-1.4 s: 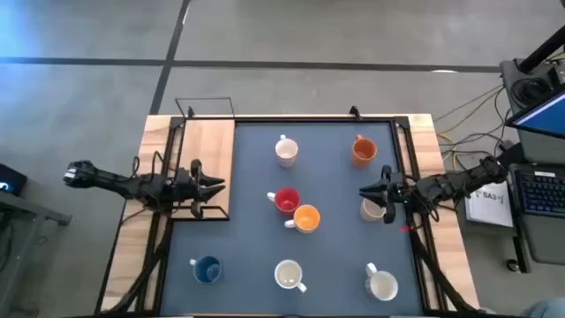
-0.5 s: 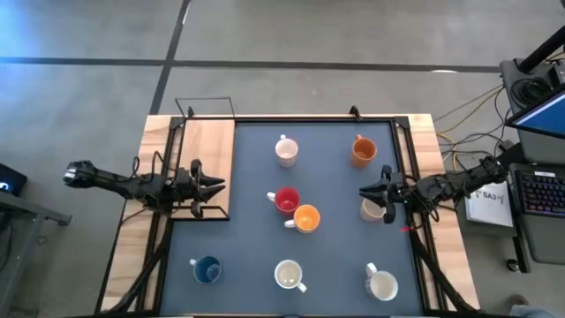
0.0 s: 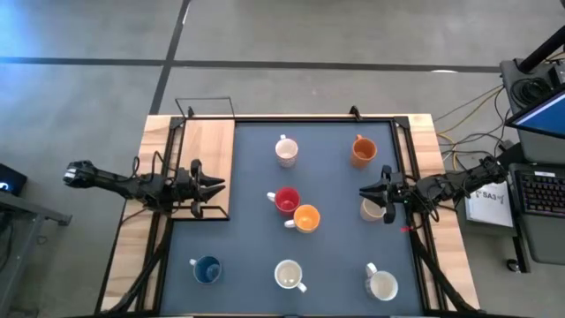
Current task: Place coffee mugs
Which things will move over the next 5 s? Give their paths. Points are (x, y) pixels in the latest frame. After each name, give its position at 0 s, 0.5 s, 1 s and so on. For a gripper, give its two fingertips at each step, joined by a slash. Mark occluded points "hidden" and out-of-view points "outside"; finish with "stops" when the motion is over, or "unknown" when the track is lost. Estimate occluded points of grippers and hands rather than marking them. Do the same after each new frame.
robot's left gripper: (225, 181)/(225, 186) (225, 181)/(225, 186) (225, 181)/(225, 186) (225, 181)/(225, 186) (225, 181)/(225, 186) (225, 181)/(225, 186) (223, 179)/(224, 184) (219, 172)/(220, 176) (224, 177)/(225, 181) (227, 193)/(227, 197) (226, 221)/(226, 225)

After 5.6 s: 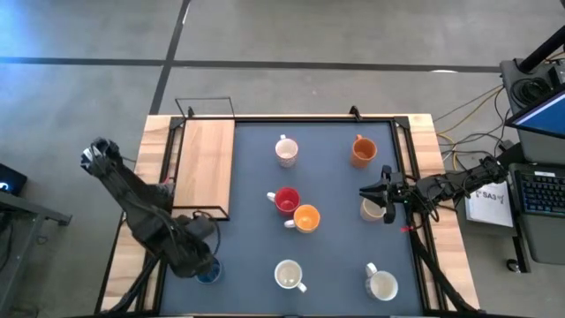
blue mug with white handle: (207, 269) (207, 269) (207, 269) (218, 266) (236, 236) (231, 182) (199, 135) (203, 133) (205, 139) (207, 138) (209, 137)
robot's left gripper: (206, 248)/(209, 252) (198, 252)/(205, 262) (205, 257)/(208, 264) (211, 260)/(211, 260) (235, 222)/(235, 222) (222, 157)/(222, 157) (190, 129)/(191, 129) (194, 126)/(194, 126) (196, 134)/(197, 134) (200, 132)/(201, 133) (202, 125)/(204, 126)

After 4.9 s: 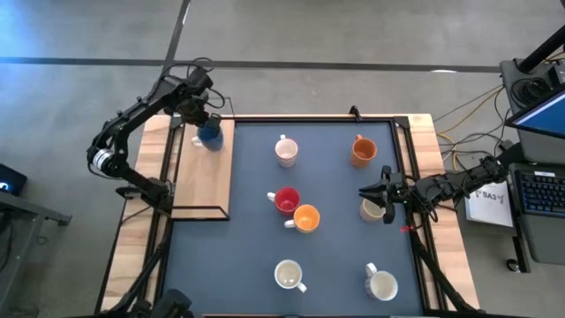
blue mug with white handle: (209, 137) (209, 137) (209, 137) (209, 135) (201, 128) (191, 125) stops
robot's left gripper: (200, 125)/(202, 126) (214, 133)/(216, 135) (217, 137)/(218, 138) (219, 141)/(219, 141) (209, 132)/(210, 132) (201, 128)/(201, 128) (199, 128)/(199, 128) (194, 127)/(198, 129) (211, 123)/(216, 126) (240, 136)/(243, 141) (261, 171)/(262, 177)

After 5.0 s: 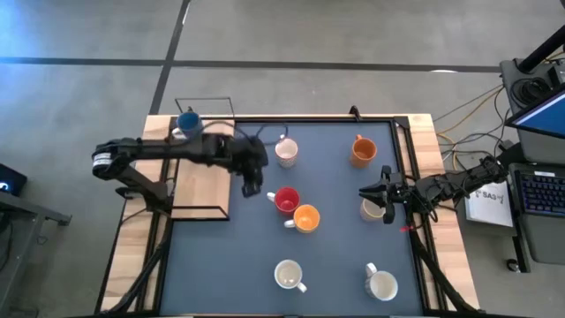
red mug with white handle: (285, 201) (285, 201) (285, 201) (285, 201) (284, 198) (273, 191) (245, 176) (222, 165) (218, 160) stops
robot's left gripper: (261, 171)/(262, 177) (271, 193)/(270, 200) (280, 207)/(277, 214) (282, 207)/(280, 214) (283, 204)/(282, 207) (273, 204)/(273, 204) (240, 186)/(240, 186) (220, 176)/(220, 177) (220, 166)/(220, 166) (221, 160)/(222, 162) (209, 154)/(209, 159)

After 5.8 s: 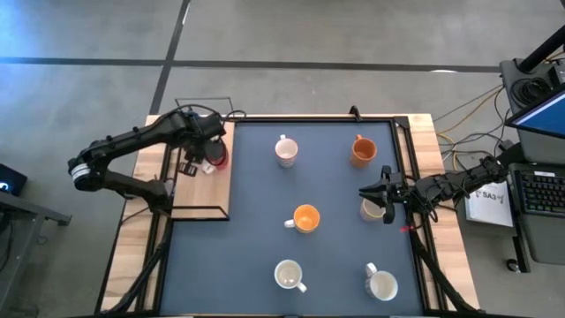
red mug with white handle: (215, 157) (218, 154) (219, 146) (219, 136) (217, 129) stops
robot's left gripper: (203, 151)/(201, 156) (205, 155)/(203, 158) (211, 154)/(211, 154) (218, 141)/(218, 142) (220, 136)/(220, 136) (219, 129)/(221, 131) (217, 130)/(218, 133) (218, 133)/(219, 136) (220, 132)/(220, 132) stops

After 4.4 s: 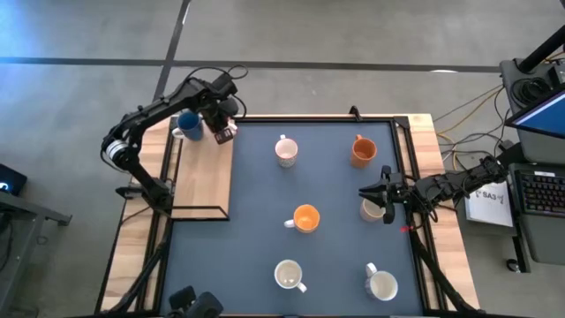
robot's left gripper: (221, 128)/(221, 128) (219, 128)/(219, 129) (218, 127)/(219, 128) (224, 136)/(225, 137) (228, 165)/(228, 165) (231, 170)/(231, 170) (235, 172)/(235, 172) (236, 174)/(236, 174) (235, 173)/(235, 173) (227, 172)/(227, 172) (222, 173)/(222, 173)
robot's right gripper: (359, 194)/(359, 192) (359, 194)/(359, 192) (359, 194)/(359, 192) (359, 194)/(359, 192) (359, 194)/(359, 192) (359, 194)/(359, 192) (370, 176)/(370, 174) (370, 167)/(370, 165) (360, 176)/(361, 175) (361, 200)/(362, 198) (363, 215)/(367, 212)

